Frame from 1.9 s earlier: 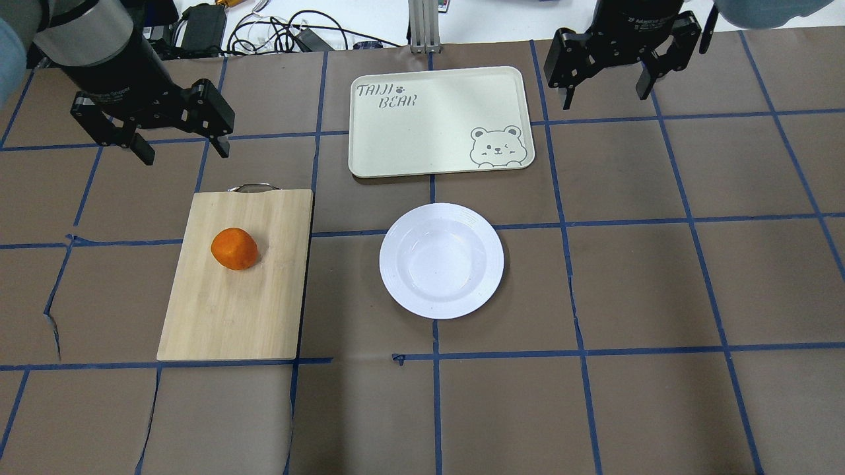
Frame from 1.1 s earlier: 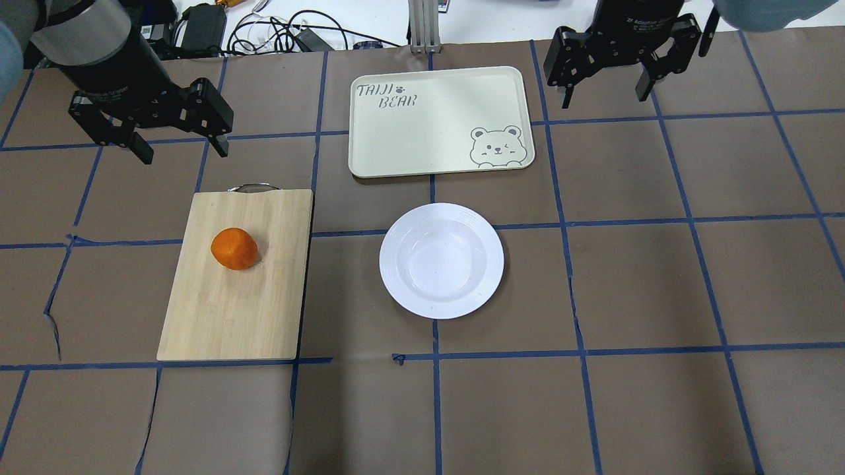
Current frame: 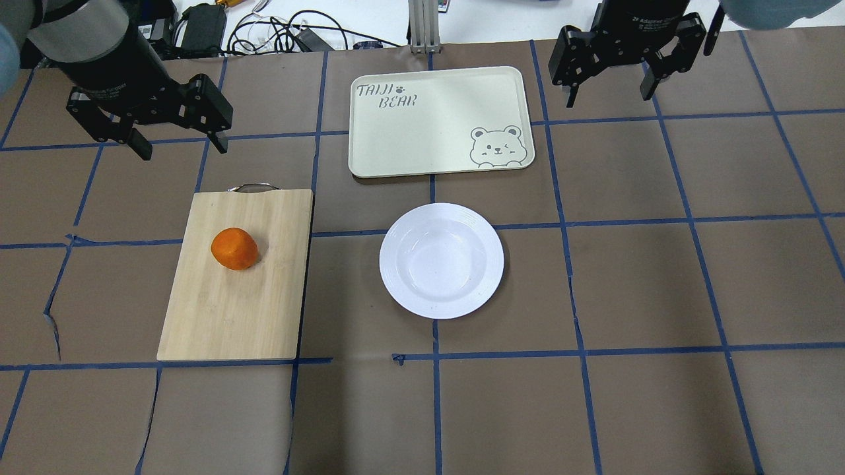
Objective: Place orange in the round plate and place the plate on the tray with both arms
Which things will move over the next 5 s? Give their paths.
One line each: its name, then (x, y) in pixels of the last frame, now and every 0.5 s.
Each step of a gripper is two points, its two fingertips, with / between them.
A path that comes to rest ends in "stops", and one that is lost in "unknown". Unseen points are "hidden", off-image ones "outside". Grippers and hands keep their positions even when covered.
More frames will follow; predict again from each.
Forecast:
orange: (234, 248) (234, 248) (234, 248) (234, 248) (234, 248) (234, 248) (234, 248) (234, 248) (231, 251) (247, 210) (341, 195)
robot's left gripper: (153, 154)/(223, 147) (152, 153)/(221, 146) (148, 158)/(215, 149) (127, 191)/(189, 175) (159, 232)/(213, 216) (183, 252)/(233, 237) (198, 253)/(245, 236) (206, 255)/(252, 238) (215, 258)/(252, 244) (226, 224)/(262, 210) (317, 198)/(350, 178)

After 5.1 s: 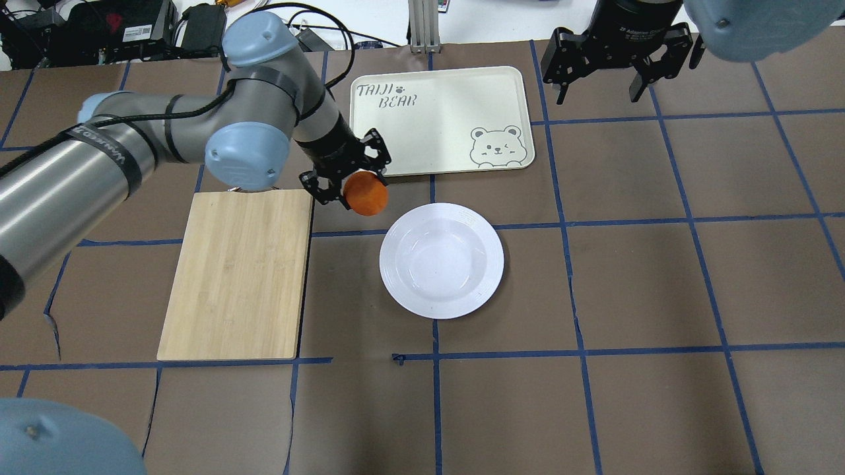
orange: (364, 193) (408, 212) (467, 251) (467, 251) (467, 251) (467, 251) (467, 251) (456, 256) (441, 257) stops
robot's left gripper: (342, 203)/(375, 182) (420, 238)/(451, 214) (405, 235)/(447, 209) (335, 190)/(382, 173) (243, 152)/(296, 139) (207, 143)/(263, 131) (178, 147)/(237, 143) (184, 150)/(241, 143) (186, 150)/(243, 140) (181, 151)/(239, 141) (179, 151)/(237, 141)
robot's right gripper: (561, 98)/(630, 96) (561, 99)/(630, 97) (561, 101)/(630, 99) (543, 107)/(607, 108) (514, 156)/(567, 159) (508, 214)/(555, 215) (494, 242)/(538, 246) (474, 252)/(519, 259) (467, 257)/(511, 266) (466, 256)/(509, 265) (469, 260)/(497, 266)

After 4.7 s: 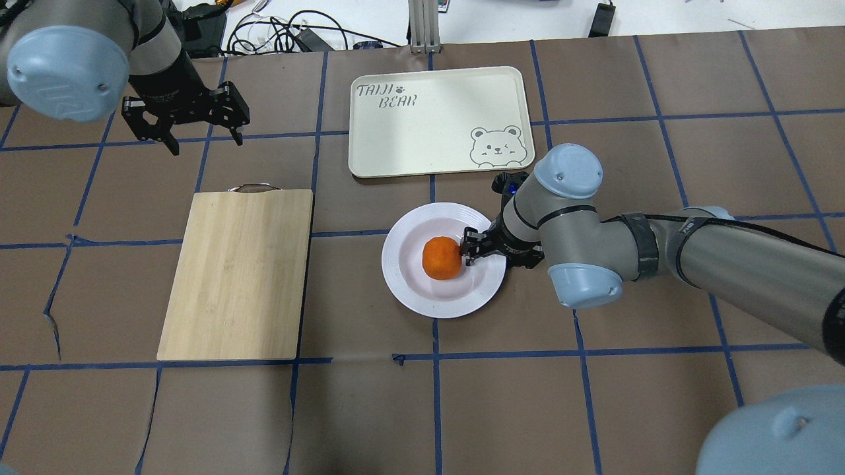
orange: (441, 257) (441, 257) (431, 240) (421, 220) (413, 185) (407, 143) (403, 111) (413, 117) (420, 121) stops
white round plate: (444, 260) (444, 260) (442, 244) (440, 226) (435, 192) (428, 152) (424, 119) (432, 121) stops
robot's right gripper: (469, 259)/(503, 266) (472, 261)/(492, 266) (474, 253)/(484, 255) (475, 214)/(478, 215) (465, 152)/(469, 153) (450, 113)/(453, 114) (456, 117)/(459, 118) (467, 117)/(471, 119) (484, 83)/(519, 93) (522, 67)/(574, 63) (558, 90)/(624, 77)

